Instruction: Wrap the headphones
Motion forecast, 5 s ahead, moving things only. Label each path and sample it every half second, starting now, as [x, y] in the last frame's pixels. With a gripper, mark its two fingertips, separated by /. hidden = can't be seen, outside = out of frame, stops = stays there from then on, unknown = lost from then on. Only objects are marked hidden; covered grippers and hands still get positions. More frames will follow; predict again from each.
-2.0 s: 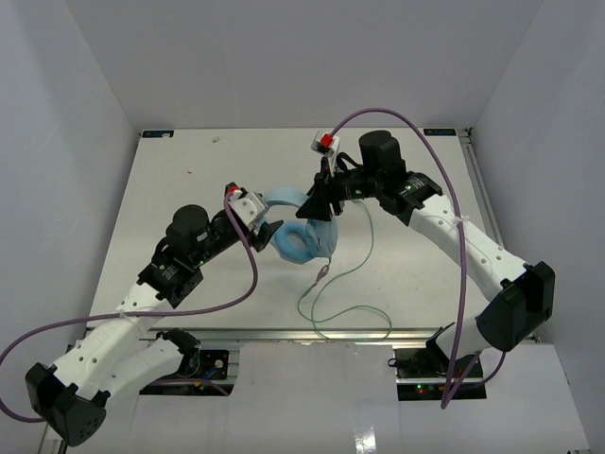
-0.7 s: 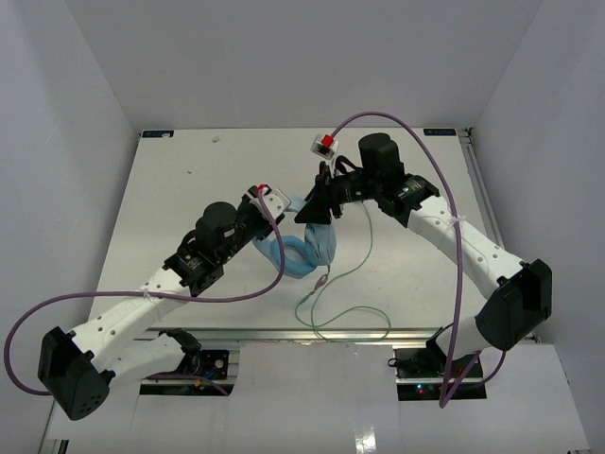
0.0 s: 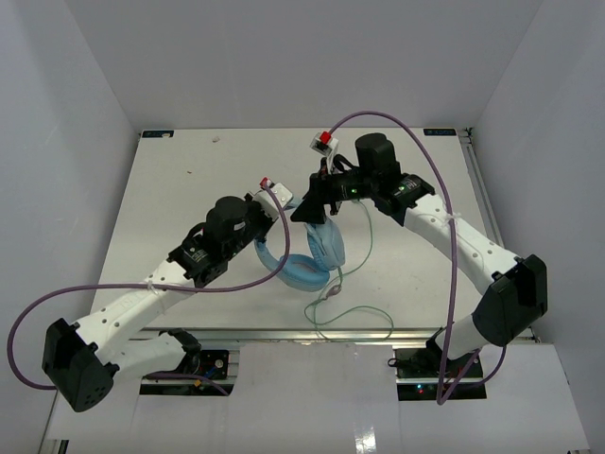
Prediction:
light blue headphones with green cable: [304, 248] [311, 233] [305, 218] [296, 198] [287, 177] [289, 172] [285, 161] [284, 159] [286, 188] [298, 243] [316, 267]
robot's left gripper: [273, 207]/[275, 209] [272, 210]/[275, 211] [246, 190]/[250, 190] [238, 189]/[241, 188] [242, 184]/[245, 183] [249, 181]/[252, 180] [247, 166]/[250, 165] [249, 167]/[252, 166] [268, 177]/[270, 177] [287, 237]/[288, 238] [291, 252]/[293, 254]
robot's right gripper: [291, 217]/[300, 203] [327, 183]/[353, 164] [334, 231]/[354, 207] [330, 239]/[347, 214] [323, 250]/[335, 225] [320, 251]/[326, 230] [319, 254]/[321, 243] [315, 258]/[316, 248] [312, 251]/[312, 251] [307, 198]/[307, 198] [313, 173]/[313, 173]

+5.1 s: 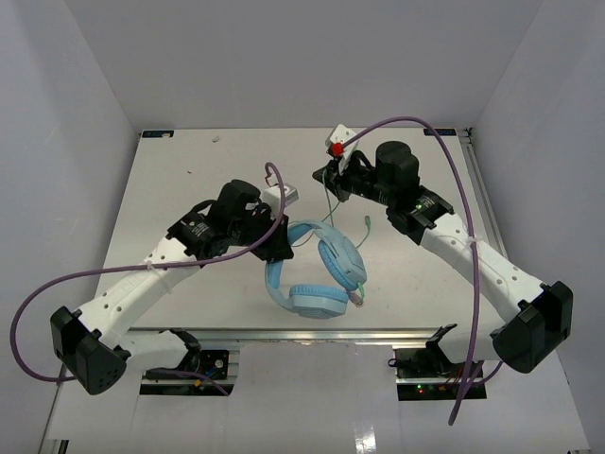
light blue headphones with green cable: [319, 270] [309, 259] [302, 240] [298, 230] [294, 217] [292, 200] [292, 185] [293, 178] [289, 178] [281, 177] [279, 182]
robot's left gripper: [291, 253]/[293, 255] [265, 243]/[268, 244] [253, 226]/[256, 227] [252, 218]/[256, 219] [244, 211]/[248, 212] [244, 203]/[247, 203] [245, 195]/[249, 195] [247, 194]/[250, 193] [241, 194]/[244, 193] [231, 197]/[235, 195] [225, 201]/[228, 199]
robot's right gripper: [314, 174]/[314, 174] [319, 192]/[319, 191] [306, 211]/[306, 211] [294, 229]/[295, 226] [291, 248]/[290, 243] [283, 267]/[282, 265] [280, 282]/[279, 278] [267, 277]/[267, 276] [266, 278]/[266, 278] [284, 255]/[284, 254] [295, 254]/[295, 254]

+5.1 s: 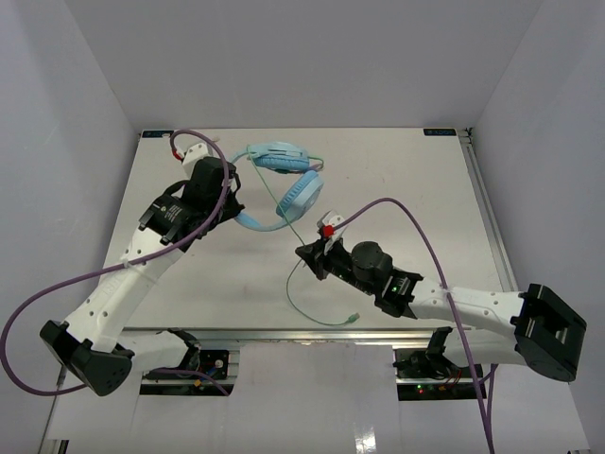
light blue headphones with green cable: [279, 184] [285, 182] [287, 174] [291, 188] [298, 211] [307, 234] [312, 256] [319, 258] [321, 253] [312, 248] [310, 239]
robot's left gripper: [231, 203]/[234, 201] [245, 207]/[248, 205] [250, 200]/[253, 198] [257, 203]/[260, 201] [271, 229]/[273, 229] [275, 233]/[278, 234] [286, 245]/[288, 247] [291, 249]/[293, 250] [284, 236]/[287, 238] [261, 231]/[264, 233] [261, 224]/[265, 225]
robot's right gripper: [296, 250]/[296, 249] [286, 235]/[288, 234] [286, 234]/[286, 234] [303, 224]/[305, 223] [326, 202]/[326, 202] [340, 186]/[341, 186] [336, 182]/[338, 181] [335, 173]/[335, 173] [336, 182]/[336, 182] [332, 200]/[332, 200] [317, 213]/[317, 213]

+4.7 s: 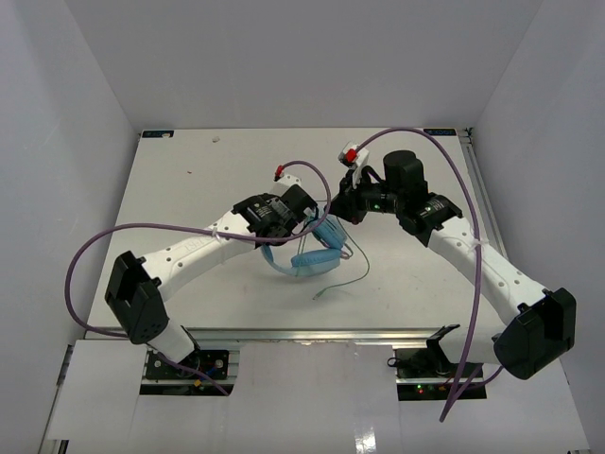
light blue headphones with green cable: [308, 243] [312, 236] [314, 226] [308, 216] [305, 201] [306, 195] [302, 184] [296, 185] [299, 184] stops
robot's left gripper: [257, 227]/[260, 228] [261, 222]/[264, 223] [265, 215]/[269, 215] [262, 209]/[266, 209] [258, 205]/[262, 205] [259, 208]/[263, 208] [248, 199]/[252, 198] [243, 203]/[246, 202] [256, 212]/[259, 210] [260, 211]/[263, 209] [264, 212]/[267, 210]
robot's right gripper: [324, 208]/[324, 208] [312, 215]/[312, 214] [309, 218]/[309, 216] [300, 234]/[300, 232] [297, 256]/[297, 256] [291, 266]/[291, 264] [293, 256]/[293, 256] [303, 242]/[304, 242] [313, 234]/[314, 233] [307, 239]/[311, 236] [309, 247]/[311, 244]

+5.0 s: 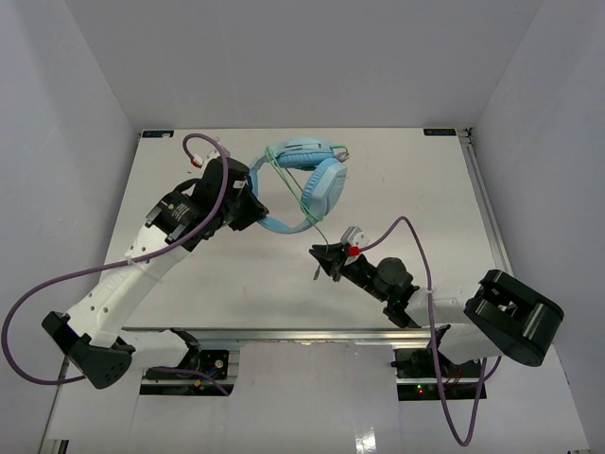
light blue headphones with green cable: [302, 183] [302, 183] [323, 221] [322, 241] [320, 240] [319, 248] [317, 246] [315, 240] [314, 236] [311, 234] [307, 234]
robot's left gripper: [264, 212]/[267, 210] [265, 212]/[268, 210] [286, 227]/[289, 227] [289, 236]/[292, 237] [289, 231]/[292, 233] [289, 237]/[292, 238] [282, 230]/[285, 232] [280, 221]/[282, 223] [278, 221]/[280, 223] [276, 224]/[279, 226] [270, 226]/[274, 227]
robot's right gripper: [309, 249]/[311, 246] [308, 255]/[309, 255] [324, 235]/[324, 235] [335, 203]/[335, 203] [334, 203]/[335, 201] [332, 205]/[334, 203] [338, 210]/[339, 208] [329, 201]/[330, 200] [329, 202]/[329, 202] [327, 204]/[327, 204] [323, 202]/[324, 201]

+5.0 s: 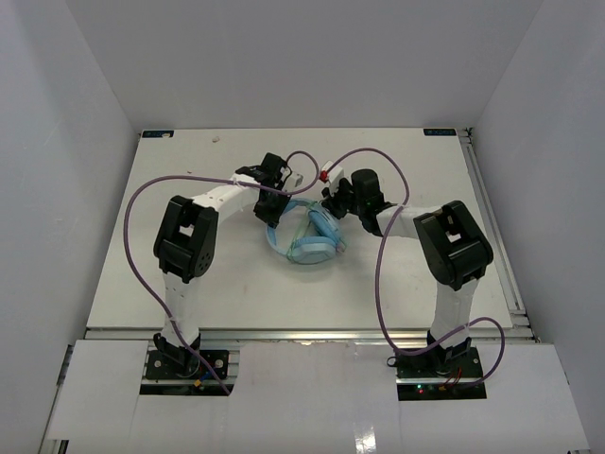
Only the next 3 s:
light blue headphones with green cable: [307, 234] [305, 232] [301, 229] [292, 225] stops
robot's left gripper: [271, 225]/[274, 227] [262, 222]/[273, 228] [250, 211]/[266, 218] [238, 202]/[263, 210] [236, 183]/[264, 188] [253, 213]/[283, 217] [254, 242]/[279, 250]
robot's right gripper: [323, 202]/[324, 201] [320, 199]/[322, 196] [321, 195]/[329, 188] [326, 190]/[338, 180] [331, 160]/[358, 150] [337, 224]/[364, 220] [348, 247]/[374, 241]

